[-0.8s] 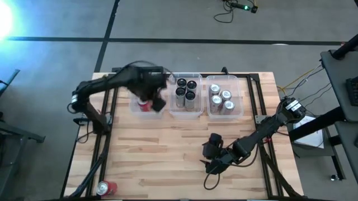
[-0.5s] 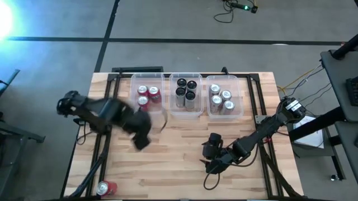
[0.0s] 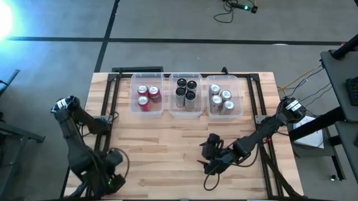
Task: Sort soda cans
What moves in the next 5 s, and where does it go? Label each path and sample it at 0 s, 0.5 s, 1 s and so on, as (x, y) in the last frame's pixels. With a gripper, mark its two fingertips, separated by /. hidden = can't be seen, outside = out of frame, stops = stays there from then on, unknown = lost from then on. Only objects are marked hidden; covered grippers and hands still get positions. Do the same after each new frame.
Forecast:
red soda can: hidden hidden (108, 189) (114, 184) (136, 157) (153, 94) (154, 99) (153, 102) (153, 104) stops
robot's left gripper: (110, 167)/(119, 179) (103, 176)/(111, 190) (100, 183)/(106, 198) (103, 184)/(107, 195) (128, 153)/(133, 163) (141, 100)/(147, 109) (145, 95)/(150, 103) (148, 98)/(152, 106) (149, 99)/(153, 108) (149, 101)/(154, 110) (154, 88)/(160, 98)
robot's right gripper: (198, 160)/(200, 145) (196, 161)/(199, 147) (196, 161)/(199, 147) (196, 161)/(199, 147) (201, 155)/(204, 141) (204, 147)/(206, 133) (205, 146)/(205, 133) (206, 147)/(205, 134) (208, 152)/(206, 138) (210, 155)/(208, 141) (199, 147)/(198, 132)

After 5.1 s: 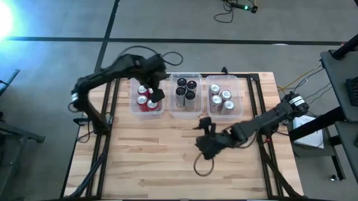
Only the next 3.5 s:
robot's left gripper: (156, 85)/(161, 96) (160, 82)/(163, 96) (162, 106)/(161, 121) (152, 111)/(152, 123) (144, 112)/(142, 125) stops
robot's right gripper: (196, 144)/(194, 130) (183, 127)/(183, 114) (213, 115)/(214, 110) (228, 112)/(228, 111) (226, 115)/(226, 115) stops

